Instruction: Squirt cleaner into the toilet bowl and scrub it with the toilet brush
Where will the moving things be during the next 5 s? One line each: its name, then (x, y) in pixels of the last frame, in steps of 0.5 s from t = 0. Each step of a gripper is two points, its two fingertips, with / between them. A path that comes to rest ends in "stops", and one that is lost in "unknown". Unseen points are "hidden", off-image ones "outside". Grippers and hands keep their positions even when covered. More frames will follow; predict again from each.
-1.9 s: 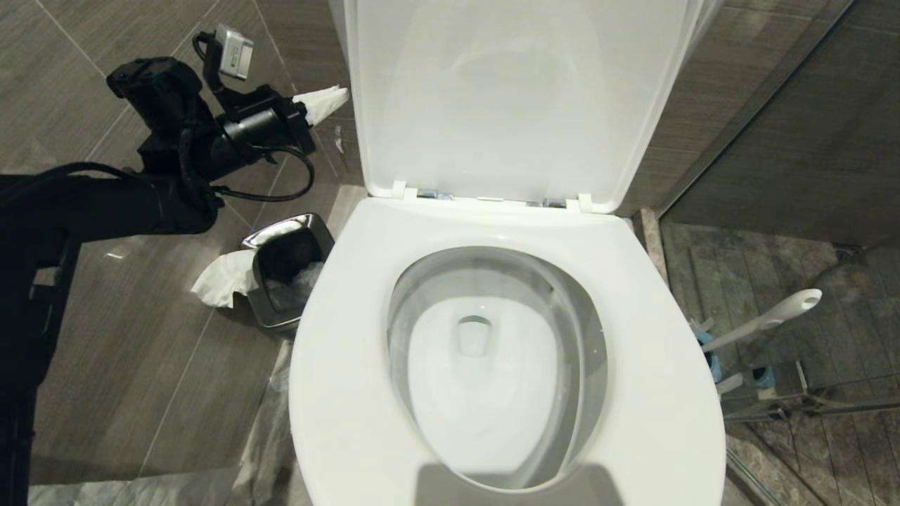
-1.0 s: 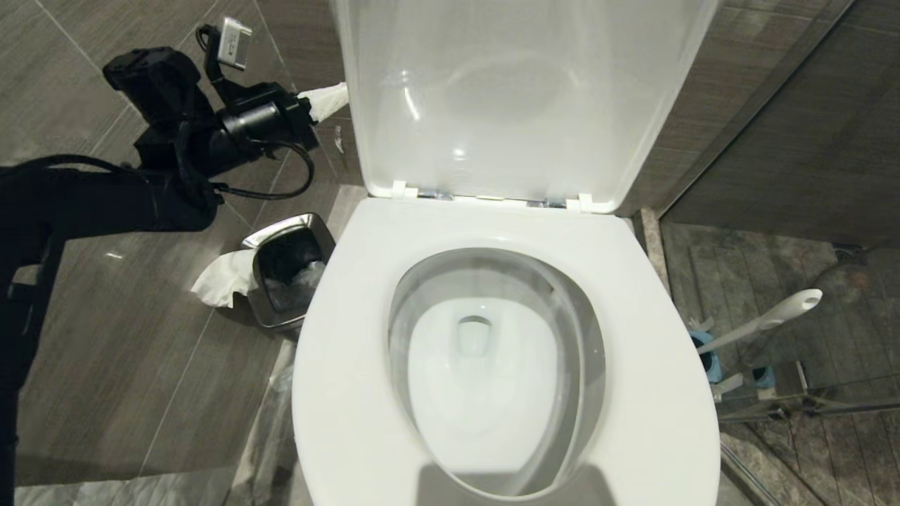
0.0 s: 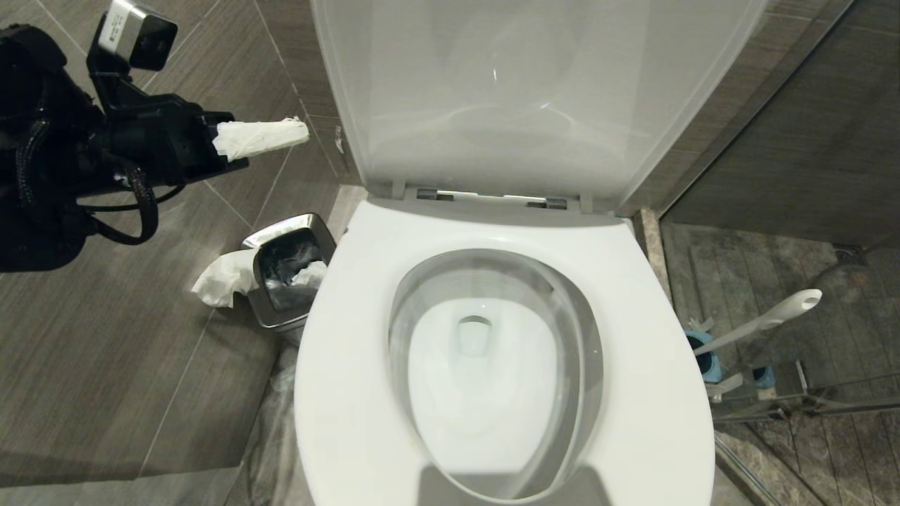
robot's left gripper: (312, 133)/(311, 133) (305, 65)/(305, 65) outside outside outside outside outside outside outside outside outside

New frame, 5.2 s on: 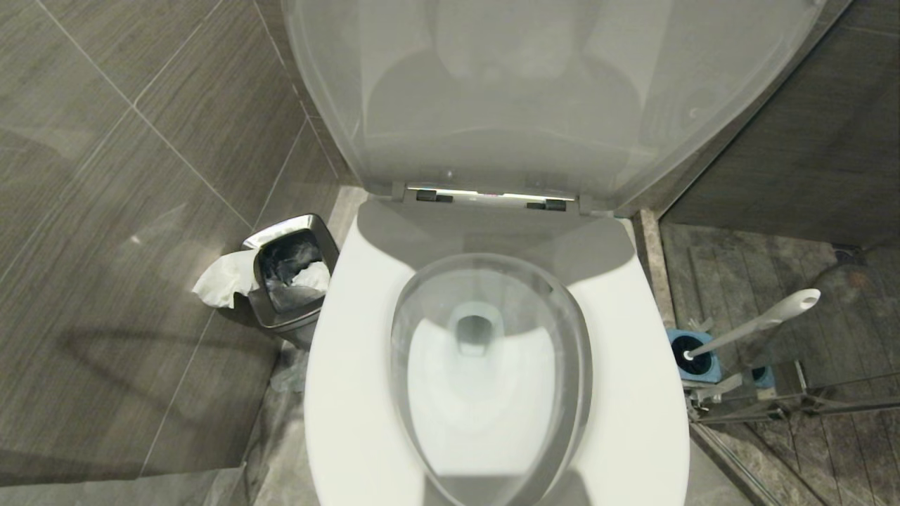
white toilet lid: (533, 82) (538, 84) (544, 88) (553, 121) (554, 232) (537, 325) (534, 332) (526, 327) (512, 307) (500, 297) (493, 297)
robot's left gripper: outside outside outside (307, 2)/(309, 3) (290, 169)/(291, 170) (252, 374)/(251, 377) (225, 379)/(225, 382) (202, 359)/(202, 362) (209, 327)/(209, 330) (201, 329)/(201, 332) (187, 338)/(186, 341)

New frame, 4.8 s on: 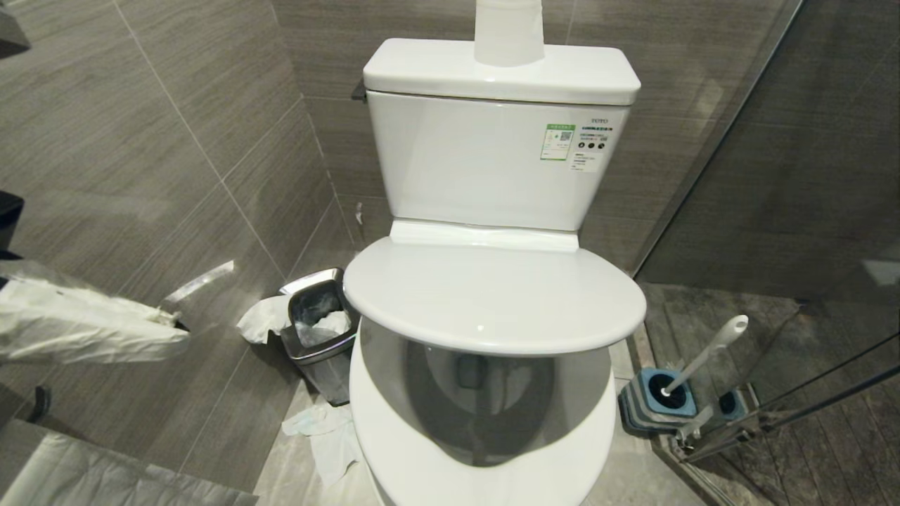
white toilet lid: (494, 295) (492, 300) (492, 304) (491, 307) (490, 320) (489, 347) (485, 364) (482, 376) (481, 379) stops
robot's left gripper: (191, 334)/(191, 337) (189, 350)/(189, 353) (268, 274)/(269, 277) (393, 278)/(395, 281) (440, 324)/(442, 326) (463, 369)/(465, 372) (490, 373)/(492, 375) (499, 417)/(501, 419) (513, 456)/(514, 458) (526, 483)/(528, 485) (531, 497)/(532, 499)

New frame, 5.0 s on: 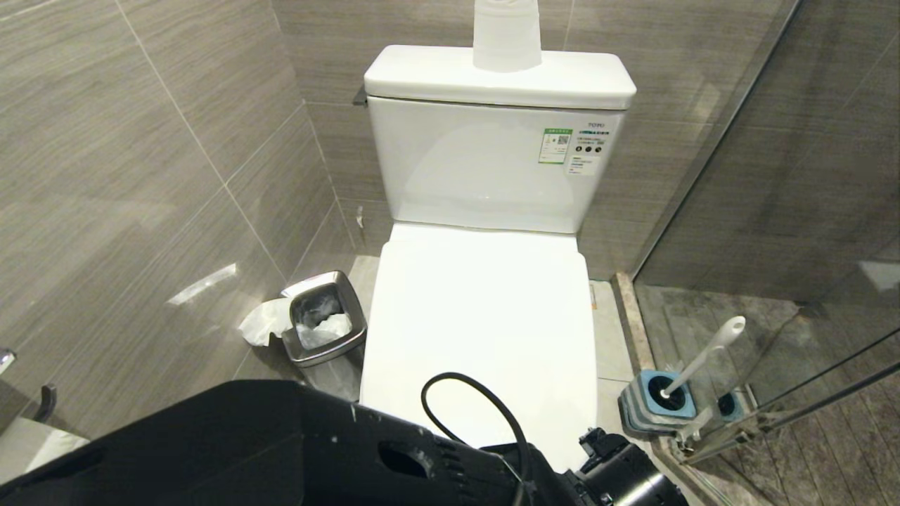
robot's left gripper: (531, 497)/(532, 499) (520, 412)/(522, 414) (386, 282)/(388, 283) (220, 184)/(223, 184) (11, 47)/(15, 47) outside stops

